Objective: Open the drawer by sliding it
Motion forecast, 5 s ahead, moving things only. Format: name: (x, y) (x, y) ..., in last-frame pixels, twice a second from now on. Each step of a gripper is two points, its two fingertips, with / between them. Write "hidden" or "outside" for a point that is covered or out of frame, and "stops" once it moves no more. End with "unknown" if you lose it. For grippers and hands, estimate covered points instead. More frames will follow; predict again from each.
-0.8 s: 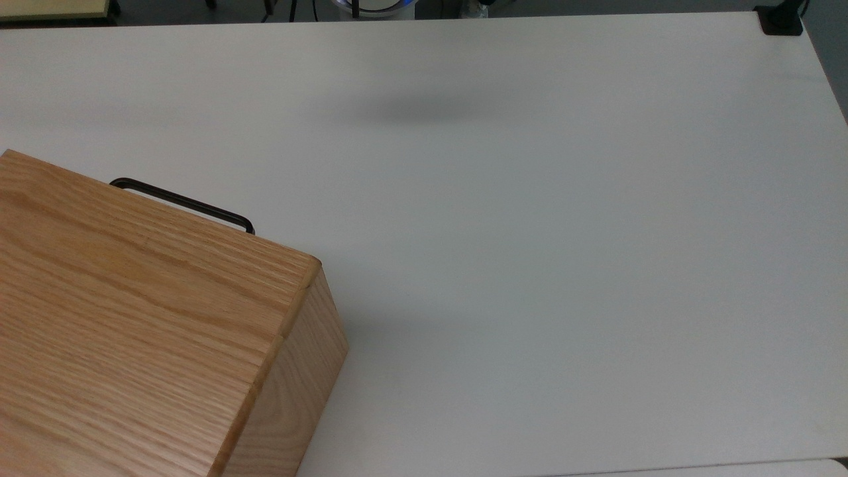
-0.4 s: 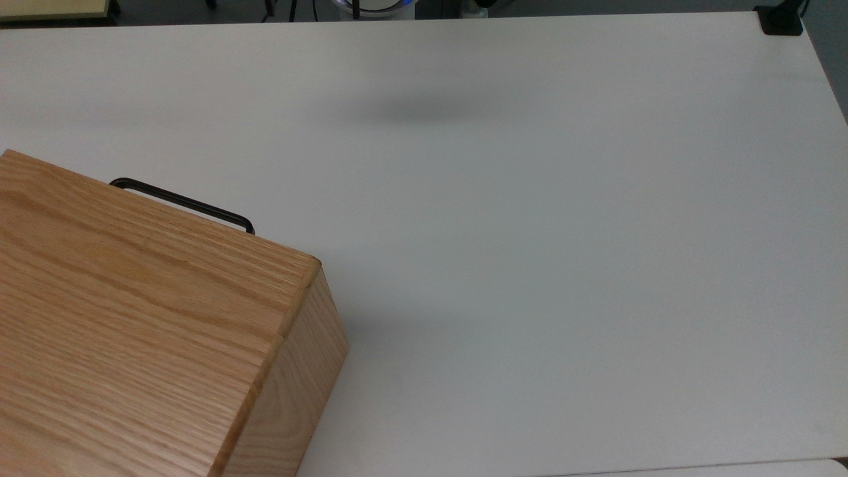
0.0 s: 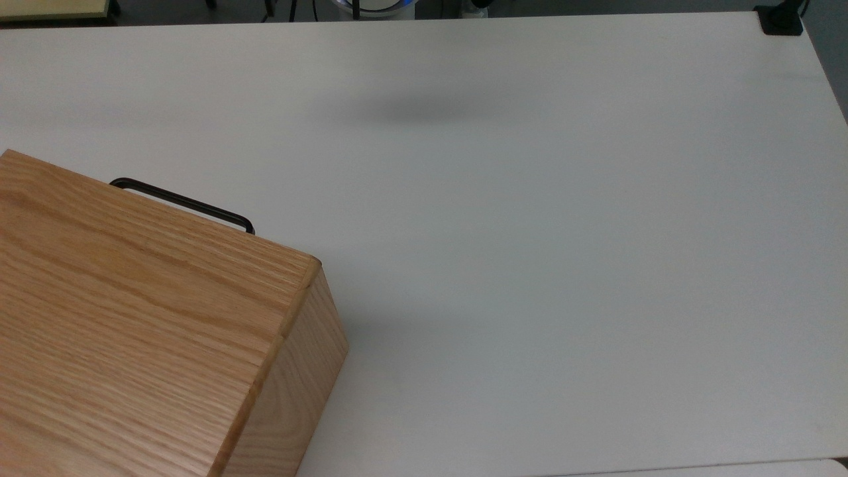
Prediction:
wooden drawer with black handle: (130, 318) (130, 318) (130, 318) (130, 318) (130, 318) (131, 315) (157, 275) (210, 189) (237, 147) (241, 141) (242, 139)
gripper: (277, 28)/(354, 28) (260, 32)/(336, 34) (244, 73)/(293, 100) (214, 155)/(204, 187) (181, 190)/(164, 208) (175, 214)/(168, 221) (200, 178)/(196, 185) (256, 101)/(255, 108) (285, 66)/(285, 72) (294, 58)/(295, 65) outside/(314, 3)

